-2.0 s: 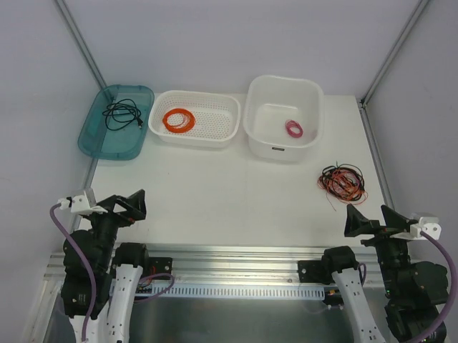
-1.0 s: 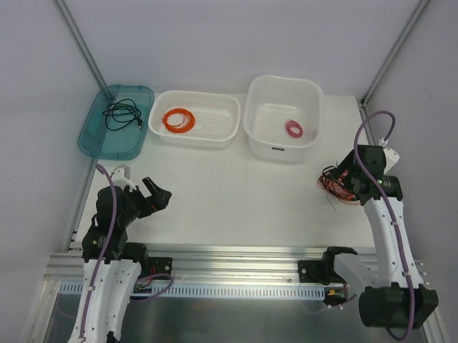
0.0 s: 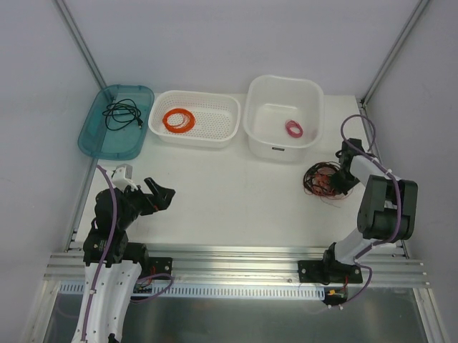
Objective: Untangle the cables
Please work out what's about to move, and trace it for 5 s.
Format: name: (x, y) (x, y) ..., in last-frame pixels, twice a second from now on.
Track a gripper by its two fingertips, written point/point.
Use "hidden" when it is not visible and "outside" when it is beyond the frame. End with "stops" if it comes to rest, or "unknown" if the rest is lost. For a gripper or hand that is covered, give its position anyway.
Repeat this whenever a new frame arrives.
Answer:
thick black cable: (323, 179) (258, 206) (234, 218) (235, 219) (235, 219) (232, 216) (249, 201) (266, 192) (268, 198) (268, 203) (268, 203)
thin black wire: (323, 178) (258, 204) (234, 216) (235, 216) (235, 217) (232, 214) (234, 194) (228, 175) (223, 187) (230, 207) (230, 207)
thin orange wire: (324, 182) (260, 206) (237, 216) (238, 215) (238, 214) (235, 213) (253, 197) (271, 186) (274, 194) (273, 202) (273, 202)
thin orange wire: (326, 184) (262, 207) (239, 216) (240, 214) (240, 214) (237, 212) (255, 196) (273, 185) (277, 193) (276, 202) (276, 202)
thin orange wire: (327, 186) (264, 210) (241, 220) (242, 219) (242, 219) (239, 216) (255, 201) (272, 190) (276, 198) (276, 206) (276, 206)
robot's left gripper: (153, 194)/(173, 190) (158, 195)/(177, 191) (177, 202)/(194, 200) (201, 207)/(221, 207) (216, 205)/(225, 205) (224, 201)/(224, 201) (207, 166)/(207, 166) (173, 150)/(173, 150) (175, 171)/(175, 171) (163, 192)/(185, 193) (221, 200)/(236, 218)
robot's right gripper: (335, 193)/(335, 193) (275, 203)/(275, 203) (242, 213)/(253, 204) (252, 200)/(272, 192) (250, 205)/(269, 204) (244, 209)/(258, 210) (261, 205)/(261, 205) (285, 177)/(286, 178) (290, 195)/(310, 198) (284, 194)/(305, 197) (285, 193)/(310, 196)

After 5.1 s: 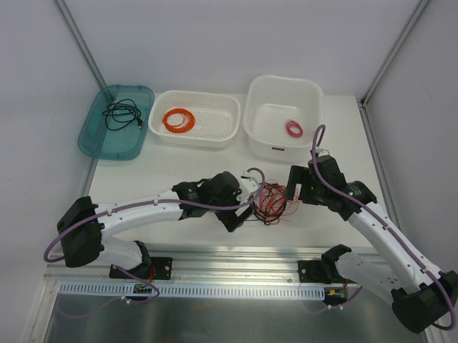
thick black cable: (268, 203) (268, 203) (269, 203) (267, 202) (271, 196) (276, 197) (280, 200) (284, 202) stops
thin black wire: (230, 207) (238, 204) (247, 207) (244, 208) (224, 179) (205, 149) (188, 122) (158, 96) (128, 100) (117, 115) (112, 133)
thin orange wire: (273, 202) (273, 202) (273, 203) (272, 204) (275, 199) (279, 201) (283, 204) (286, 207) stops
thin orange wire: (276, 202) (276, 202) (276, 203) (274, 204) (277, 199) (281, 201) (285, 206) (288, 209) stops
thin orange wire: (276, 206) (276, 206) (276, 207) (274, 208) (276, 204) (280, 207) (284, 212) (288, 216) stops
robot's left gripper: (229, 204)/(242, 224) (251, 221)/(252, 225) (254, 213)/(254, 213) (248, 198)/(248, 199) (206, 145)/(206, 145) (138, 99)/(138, 100) (168, 88)/(169, 88) (144, 44)/(145, 44) (101, 38)/(101, 38) (94, 75)/(94, 74) (109, 119)/(110, 119)
robot's right gripper: (286, 193)/(310, 196) (286, 192)/(311, 197) (277, 190)/(299, 200) (275, 197)/(287, 203) (286, 200)/(288, 202) (300, 207)/(303, 209) (295, 191)/(318, 201) (300, 190)/(324, 197) (295, 190)/(319, 194) (292, 190)/(316, 194) (291, 193)/(314, 197)

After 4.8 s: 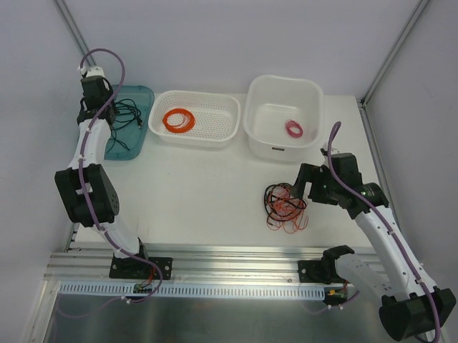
thick black cable: (284, 202) (284, 202) (284, 202) (284, 202) (265, 207) stops
thin orange wire: (286, 207) (286, 207) (286, 207) (286, 207) (263, 214) (261, 213) stops
thin orange wire: (288, 209) (288, 209) (288, 209) (288, 209) (270, 216) (267, 215) stops
thin orange wire: (288, 216) (288, 216) (288, 216) (288, 216) (272, 224) (269, 223) stops
robot's left gripper: (105, 108)/(106, 108) (106, 122)/(118, 118) (105, 114)/(129, 103) (180, 161)/(201, 159) (204, 198)/(226, 200) (220, 206)/(237, 206) (239, 210)/(245, 209) (238, 210)/(244, 209) (236, 208)/(241, 208) (245, 207)/(246, 207) (239, 199)/(239, 200)
robot's right gripper: (291, 192)/(314, 196) (291, 197)/(314, 201) (292, 197)/(316, 201) (286, 197)/(308, 202) (251, 209)/(271, 208) (261, 196)/(282, 196) (266, 198)/(289, 199) (267, 200)/(290, 201) (267, 199)/(290, 201) (266, 201)/(289, 202) (268, 208)/(285, 211)

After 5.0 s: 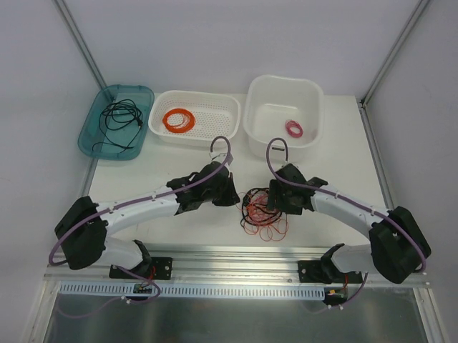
thick black cable: (262, 207) (266, 207) (271, 201) stops
thin orange wire: (258, 212) (243, 193) (200, 154) (148, 108) (164, 126) (175, 126) (174, 87) (187, 82) (204, 98) (209, 115) (213, 124)
thin orange wire: (266, 215) (272, 214) (275, 209) stops
thin orange wire: (268, 223) (273, 223) (276, 219) stops
robot's left gripper: (239, 199)/(239, 199) (204, 156)/(204, 156) (142, 96)/(142, 96) (70, 49)/(71, 49) (145, 91)/(146, 92) (144, 72)/(144, 72) (162, 11)/(163, 11) outside (192, 41)/(192, 41) (208, 97)/(208, 97) (197, 108)/(218, 107)
robot's right gripper: (268, 208)/(285, 211) (281, 212)/(287, 214) (286, 212)/(291, 214) (287, 213)/(293, 215) (288, 209)/(302, 214) (288, 196)/(312, 201) stops

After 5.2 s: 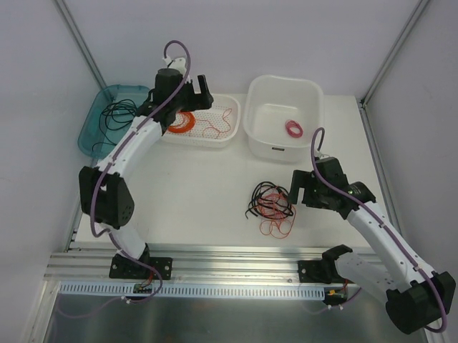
thick black cable: (270, 201) (270, 201) (270, 201) (270, 201) (267, 201) (261, 201) (245, 202) (233, 202) (232, 202) (233, 204) (234, 206)
thin orange wire: (277, 209) (277, 209) (277, 209) (277, 209) (278, 203) (280, 194) (290, 180) (311, 172) (332, 160) (320, 163) (292, 181)
thin orange wire: (276, 219) (276, 219) (276, 219) (276, 219) (272, 219) (266, 219) (253, 220) (243, 221) (245, 221) (248, 222) (248, 222)
robot's left gripper: (190, 101)/(213, 99) (215, 166)/(237, 169) (232, 200)/(255, 205) (241, 196)/(264, 200) (248, 201)/(264, 204) (247, 203)/(252, 204) (215, 202)/(220, 201) (205, 201)/(210, 201) (197, 204)/(204, 204) (191, 197)/(212, 199) (237, 178)/(254, 194)
robot's right gripper: (289, 198)/(313, 202) (288, 199)/(312, 203) (283, 194)/(299, 201) (280, 195)/(286, 198) (293, 188)/(293, 188) (309, 167)/(309, 167) (335, 151)/(335, 151) (353, 145)/(353, 145) (408, 110)/(408, 110) (367, 98)/(367, 98) (312, 128)/(312, 128)

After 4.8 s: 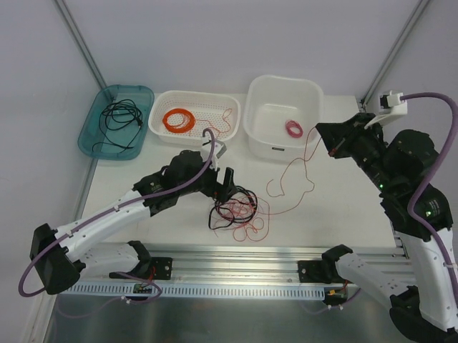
thin orange wire: (291, 182) (294, 181) (288, 187) (281, 194) (278, 188) (268, 157) (261, 149) (258, 147) (257, 147) (252, 146) (249, 143)
robot's left gripper: (217, 177)/(237, 189) (260, 181)/(273, 200) (281, 179)/(293, 201) (290, 181)/(299, 193) (293, 184)/(293, 184) (278, 122)/(279, 123) (267, 113)/(267, 113) (258, 109)/(258, 110) (255, 112)/(255, 112) (247, 111)/(248, 111) (234, 133)/(234, 134)
robot's right gripper: (320, 123)/(320, 123) (303, 137)/(303, 137) (296, 149)/(296, 149) (296, 152)/(296, 152) (294, 155)/(309, 157) (301, 174)/(321, 176) (268, 185)/(280, 186) (259, 184)/(269, 184) (258, 187)/(267, 185) (259, 188)/(259, 188) (273, 141)/(273, 141)

